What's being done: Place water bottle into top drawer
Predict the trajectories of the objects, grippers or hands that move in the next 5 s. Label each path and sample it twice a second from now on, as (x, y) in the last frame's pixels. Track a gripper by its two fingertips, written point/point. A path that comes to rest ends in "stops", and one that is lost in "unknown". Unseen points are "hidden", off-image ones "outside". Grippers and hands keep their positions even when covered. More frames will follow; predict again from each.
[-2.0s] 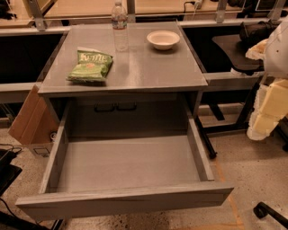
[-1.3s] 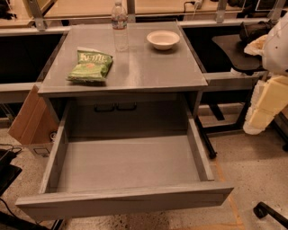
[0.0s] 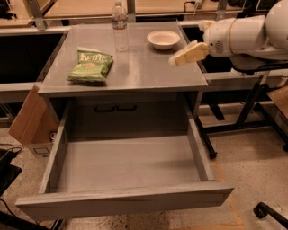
robot gripper: (171, 62)/(200, 24) (170, 59)/(200, 22) (162, 49)/(194, 15) (150, 32)/(182, 5) (137, 19)/(167, 1) (124, 21)/(151, 4) (117, 22)/(140, 5) (111, 25)/(133, 8) (105, 28)/(126, 11) (108, 26)/(115, 19) (110, 26)/(113, 21)

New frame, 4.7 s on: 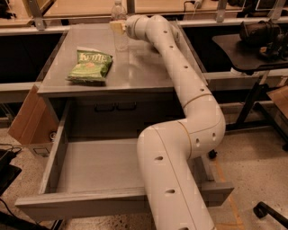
clear plastic water bottle: (120, 26) (118, 26) (115, 22) (115, 18) (134, 5) (156, 1) (162, 17) (156, 51) (140, 103) (134, 106) (123, 115)
robot gripper: (110, 26)/(113, 21) (110, 26)/(112, 21) (107, 22)/(109, 18) (107, 19)/(109, 14) (126, 1)/(129, 0) outside outside (148, 53)/(152, 41) (131, 105)/(137, 91) (126, 108)/(132, 94) (116, 119)/(122, 104)

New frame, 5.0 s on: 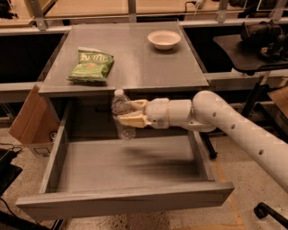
clear plastic water bottle: (123, 115) (112, 124) (100, 133) (96, 139) (94, 140) (93, 143) (92, 140) (94, 136) (98, 135) (97, 136) (91, 138)
robot gripper: (116, 119)/(122, 104) (104, 128)/(110, 113) (93, 137)/(99, 121) (88, 142)/(94, 127) (87, 144)/(94, 127) (86, 150)/(94, 126) (87, 158)/(99, 121) (90, 161)/(102, 115) (97, 149)/(104, 104) (107, 128)/(111, 83) (114, 98)/(122, 52)

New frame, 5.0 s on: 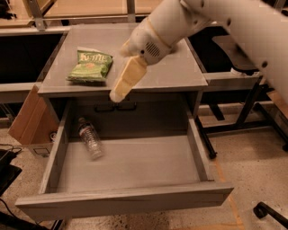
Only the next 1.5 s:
clear plastic water bottle: (91, 138) (93, 137) (95, 136) (97, 136)
robot gripper: (114, 98)/(122, 52) (132, 97)/(138, 51) (150, 97)/(154, 49) (162, 97)/(165, 49)

